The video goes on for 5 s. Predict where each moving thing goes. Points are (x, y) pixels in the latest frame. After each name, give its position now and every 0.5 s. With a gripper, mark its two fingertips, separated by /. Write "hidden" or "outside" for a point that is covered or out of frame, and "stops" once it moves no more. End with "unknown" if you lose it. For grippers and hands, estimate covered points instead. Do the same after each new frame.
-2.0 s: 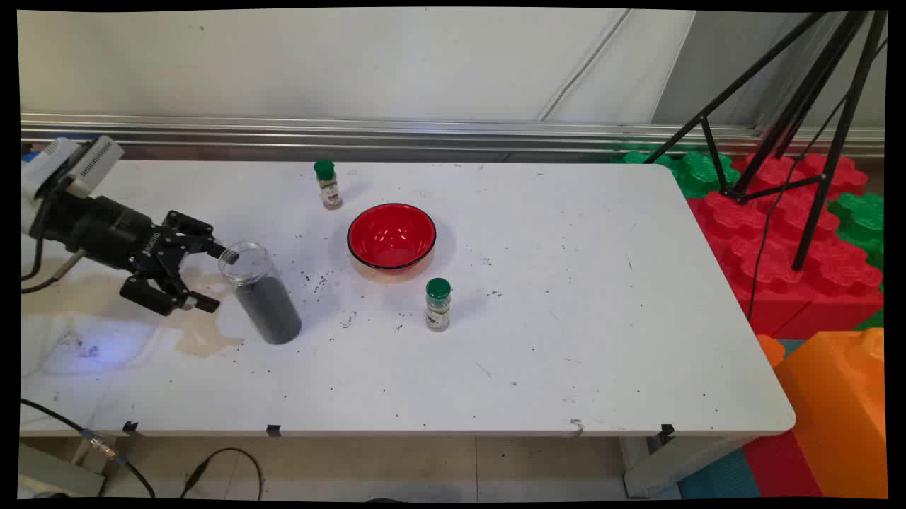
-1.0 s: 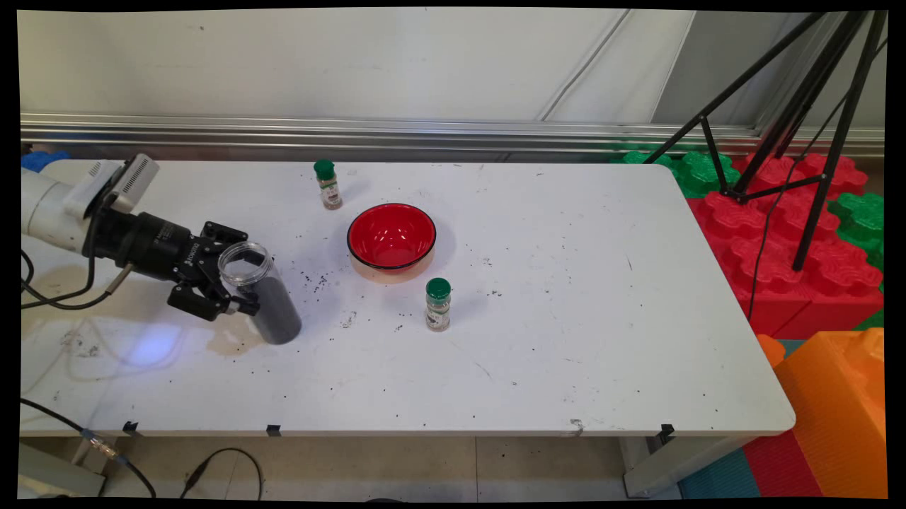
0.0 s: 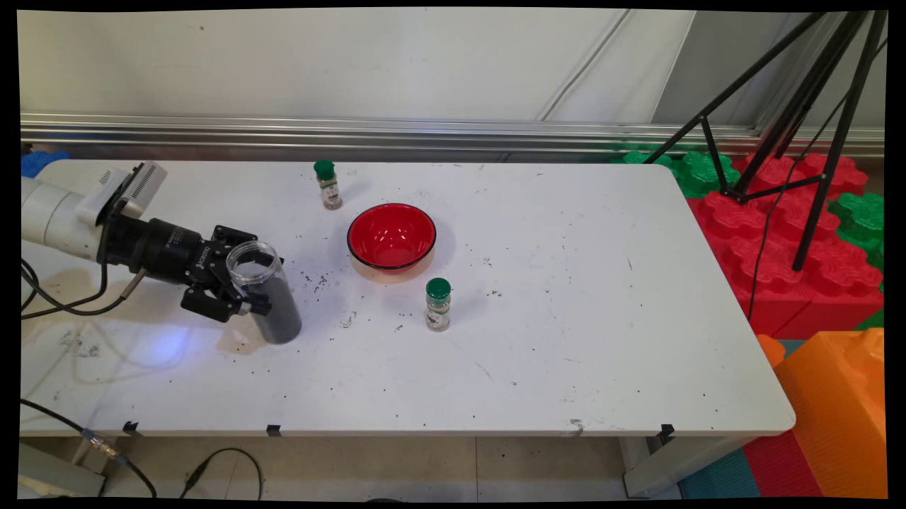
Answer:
clear bottle of dark granules: (266, 293) (270, 291) (274, 283) (278, 273) (287, 249) (299, 218) (312, 186) (328, 159) (343, 136) (358, 123) (368, 122)
black robot gripper: (279, 264)/(268, 310) (284, 267)/(280, 302) (288, 259)/(285, 291) (292, 249)/(289, 278) (300, 228)/(299, 256) (313, 197)/(312, 223) (326, 166)/(327, 190) (342, 141)/(344, 162) (357, 119)/(361, 139) (370, 105)/(376, 128) (380, 103)/(385, 130)

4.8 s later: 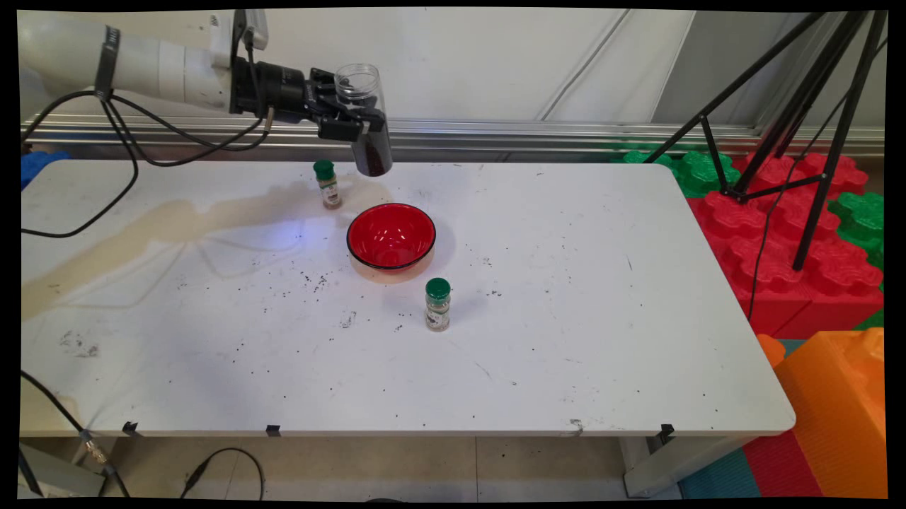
clear bottle of dark granules: (365, 120) (373, 125) (376, 132) (376, 140) (374, 147) (374, 152) (376, 155) (379, 155) (383, 153) (386, 151) (389, 148)
black robot gripper: (377, 102)/(384, 126) (385, 104)/(388, 136) (388, 110)/(389, 144) (390, 117)/(389, 155) (391, 126)/(387, 165) (393, 133)/(387, 172) (394, 137)/(389, 173) (397, 139)/(391, 172) (401, 140)/(395, 167) (403, 140)/(398, 163) (405, 140)/(401, 158)

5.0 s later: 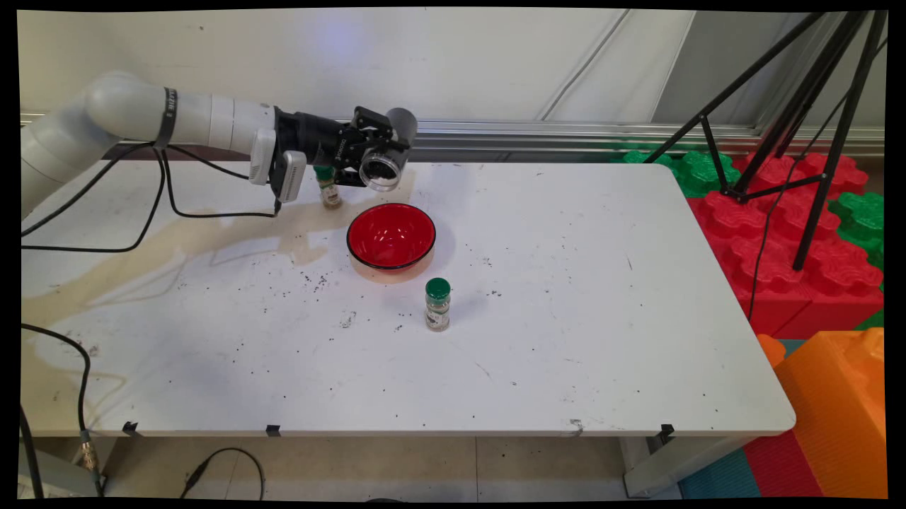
black robot gripper: (405, 140)/(401, 158) (406, 140)/(403, 153) (407, 141)/(405, 149) (409, 141)/(407, 146) stops

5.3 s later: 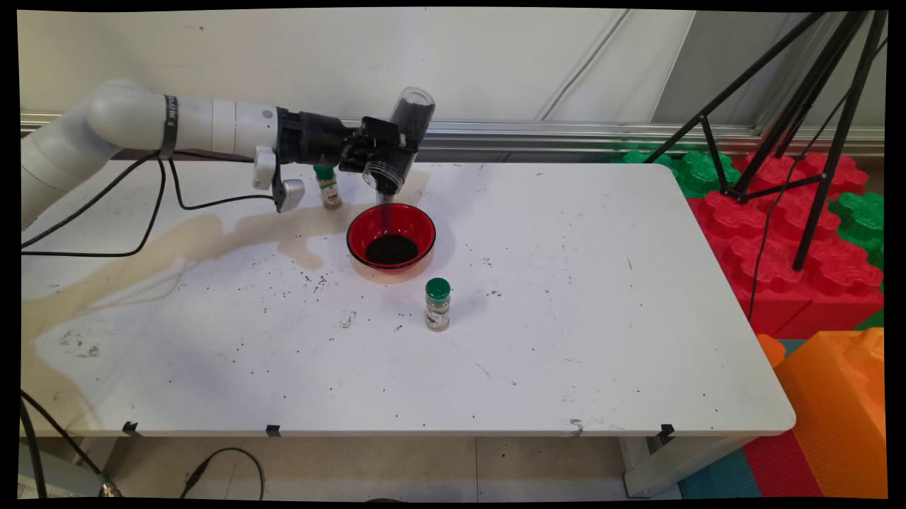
clear bottle of dark granules: (401, 140) (398, 143) (396, 145) (393, 147) (390, 148) (387, 149) (385, 150) (383, 150) (382, 150) (377, 152) (370, 157)
black robot gripper: (411, 146)/(412, 143) (411, 143)/(409, 147) (409, 141)/(407, 150) (407, 136)/(404, 155) (404, 132)/(402, 160) (402, 130)/(398, 166) (400, 129)/(396, 169) (397, 131)/(395, 167) (394, 132)/(394, 165) (389, 135)/(390, 165) (382, 140)/(384, 167)

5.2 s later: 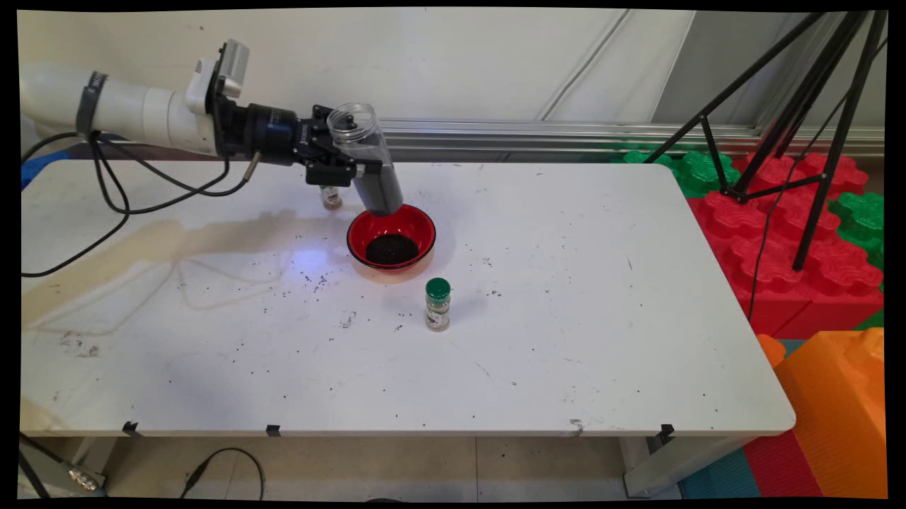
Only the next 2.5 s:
clear bottle of dark granules: (367, 158) (347, 181) (325, 210) (307, 238) (296, 257) (289, 269)
black robot gripper: (379, 141)/(381, 168) (360, 162)/(359, 191) (339, 189)/(335, 221) (322, 215)/(316, 248) (310, 235)/(306, 267) (303, 247)/(299, 279)

